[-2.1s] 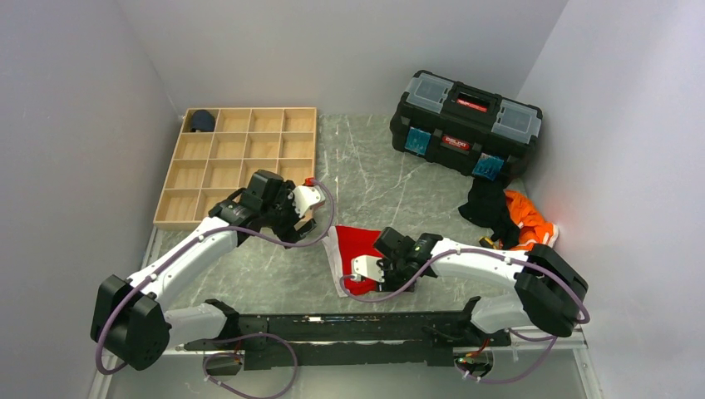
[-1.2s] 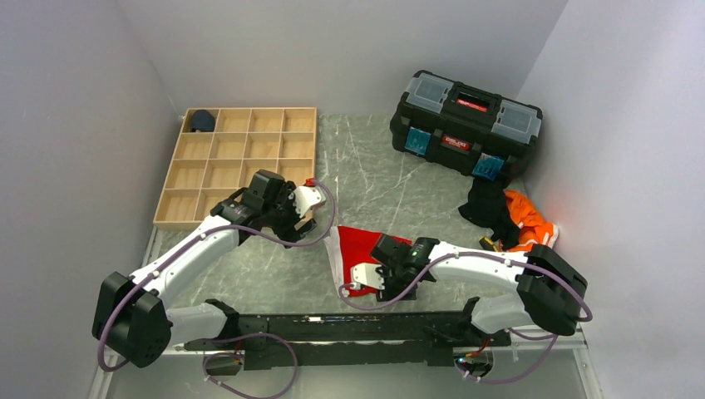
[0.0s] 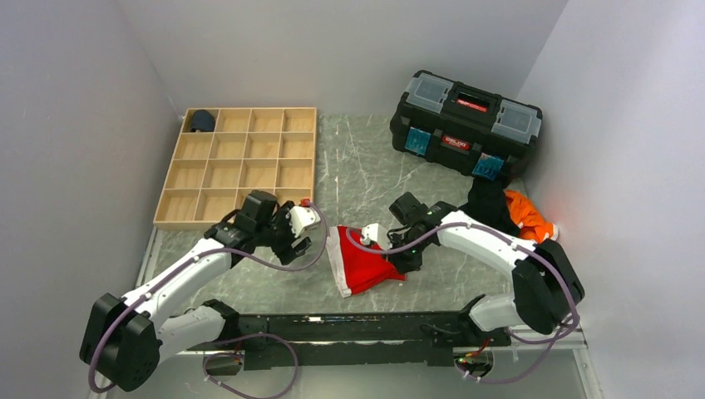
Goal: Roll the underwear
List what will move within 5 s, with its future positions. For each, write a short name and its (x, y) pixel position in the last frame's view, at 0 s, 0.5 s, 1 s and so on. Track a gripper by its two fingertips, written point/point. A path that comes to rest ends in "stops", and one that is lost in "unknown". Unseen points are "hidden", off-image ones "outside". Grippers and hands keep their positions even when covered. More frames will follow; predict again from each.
robot's left gripper: (295, 229)/(305, 252) (329, 256)/(329, 283) (345, 276)/(341, 298) (349, 281)/(345, 298) (347, 290)/(347, 294) (347, 293)/(347, 293) (346, 267)/(346, 267) (350, 238)/(350, 238) (350, 238)/(350, 238) (352, 233)/(352, 233) (353, 231)/(353, 231)
robot's right gripper: (399, 272)/(399, 271) (398, 274)/(398, 274) (397, 273)/(397, 273) (397, 273)/(397, 273) (397, 273)/(397, 273) (401, 279)/(401, 279) (402, 272)/(402, 271) (405, 261)/(405, 261) (406, 253)/(406, 253) stops

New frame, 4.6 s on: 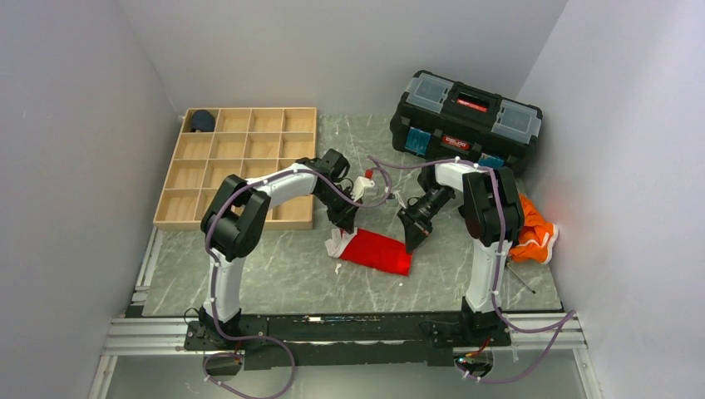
robot's left gripper: (352, 232)/(352, 232) (353, 230)/(353, 231) (352, 230)/(352, 231) (351, 229)/(352, 231) (347, 225)/(351, 231) (340, 214)/(349, 228) (347, 228)/(351, 242) (352, 249)/(356, 257) (351, 249)/(355, 258) (352, 247)/(355, 256) (359, 239)/(363, 247)
robot's right gripper: (407, 252)/(407, 252) (407, 253)/(408, 252) (410, 250)/(411, 248) (409, 238)/(410, 236) (397, 241)/(397, 240) (394, 243)/(394, 242) (394, 248)/(394, 247) (395, 250)/(396, 250) (397, 250)/(398, 250) (397, 243)/(397, 242) (395, 242)/(396, 242)

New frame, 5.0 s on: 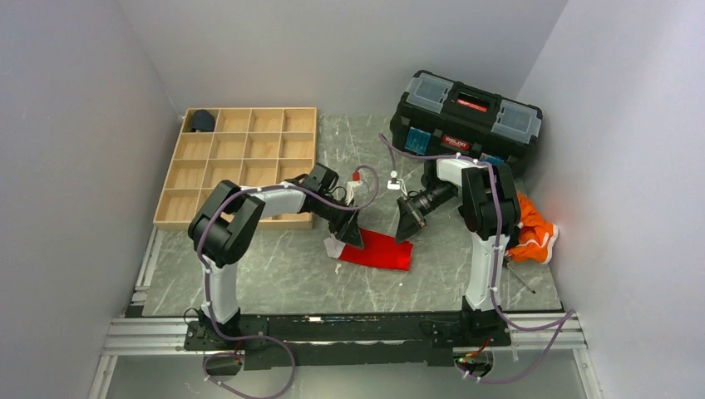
red underwear with white waistband: (370, 248) (370, 248) (370, 248) (370, 248) (370, 248) (370, 248) (370, 248) (370, 248) (371, 247) (383, 237) (394, 228)
robot's left gripper: (359, 239)/(363, 247) (358, 238)/(363, 245) (354, 238)/(358, 247) (343, 250)/(346, 260) (344, 250)/(347, 260) (342, 244)/(347, 256) (307, 208)/(315, 226) (270, 200)/(284, 218) (268, 200)/(283, 218) stops
robot's right gripper: (395, 242)/(396, 242) (401, 245)/(402, 245) (401, 240)/(401, 239) (392, 262)/(392, 262) (398, 269)/(399, 268) (396, 255)/(396, 254) (374, 238)/(374, 236) (345, 254)/(345, 253) (343, 250)/(344, 249) (360, 223)/(361, 222) (387, 203)/(390, 202)

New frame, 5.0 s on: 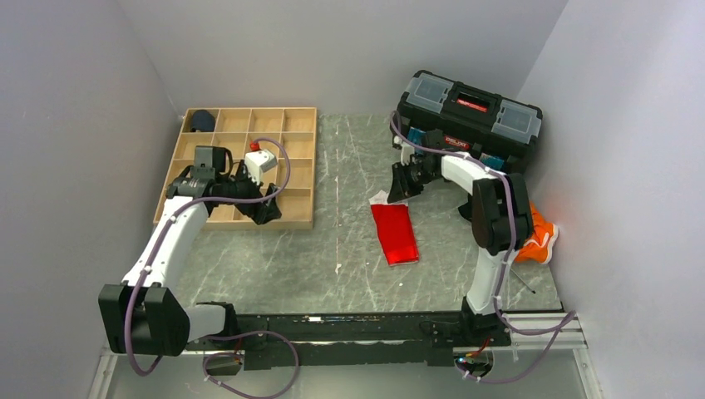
red underwear with white waistband: (394, 228) (394, 228) (394, 228) (389, 223) (382, 216) (382, 216) (382, 216) (382, 216) (382, 215) (383, 215) (381, 221)
robot's right gripper: (387, 201)/(391, 200) (388, 199)/(391, 196) (379, 212)/(381, 210) (370, 202)/(372, 201) (374, 189)/(383, 184) (387, 215)/(396, 198) (391, 250)/(394, 231) (395, 253)/(396, 234) (395, 246)/(396, 233) (394, 245)/(394, 241) (392, 249)/(392, 246)

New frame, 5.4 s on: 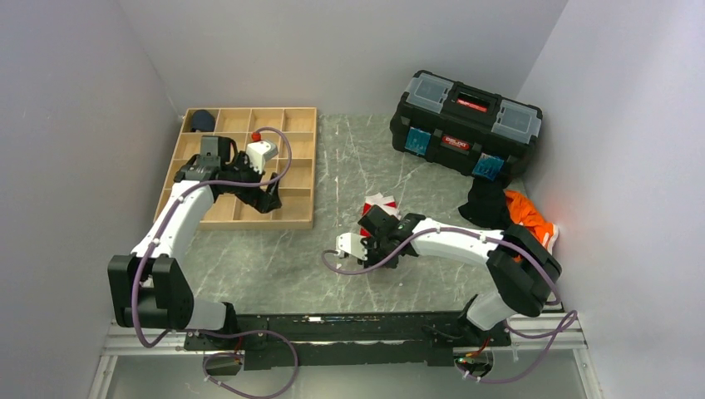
red underwear with white waistband: (379, 228) (371, 236) stops
robot's left gripper: (261, 189)/(281, 204) (259, 200)/(278, 219) (288, 223)/(298, 249) (340, 231)/(340, 262) (361, 241)/(356, 271) (360, 252)/(358, 267) (360, 262)/(359, 262) (360, 264)/(360, 264) (361, 259)/(361, 260) stops
robot's right gripper: (379, 264)/(379, 262) (369, 272)/(369, 270) (370, 261)/(370, 261) (370, 262)/(370, 262) (370, 262)/(370, 262) (370, 262)/(370, 262) (370, 262)/(370, 262) (381, 245)/(382, 242) (397, 231)/(399, 227) (388, 248)/(390, 239) (374, 257)/(376, 241)

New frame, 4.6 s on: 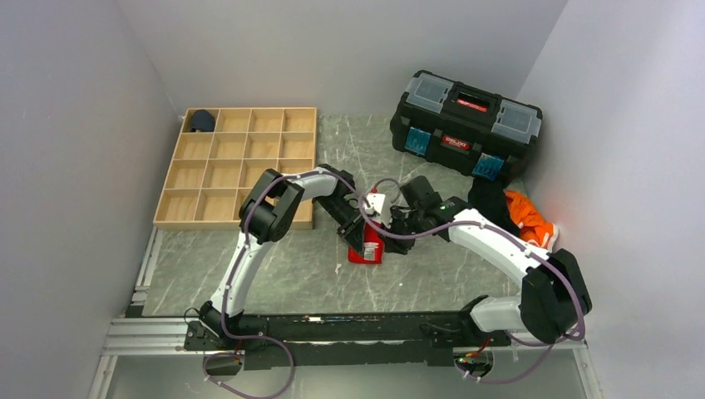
robot's left gripper: (364, 256)/(364, 256) (364, 256)/(365, 256) (365, 256)/(365, 256) (364, 256)/(365, 256) (362, 254)/(363, 254) (349, 242)/(351, 241) (333, 223)/(335, 224) (307, 212)/(308, 213) (308, 225)/(311, 236) (354, 233)/(353, 255) (359, 239)/(358, 261)
robot's right gripper: (385, 250)/(387, 239) (373, 259)/(374, 242) (373, 264)/(373, 246) (373, 259)/(373, 252) (373, 256)/(373, 255) (375, 260)/(375, 259) (375, 259)/(375, 257) (371, 258)/(371, 257) stops

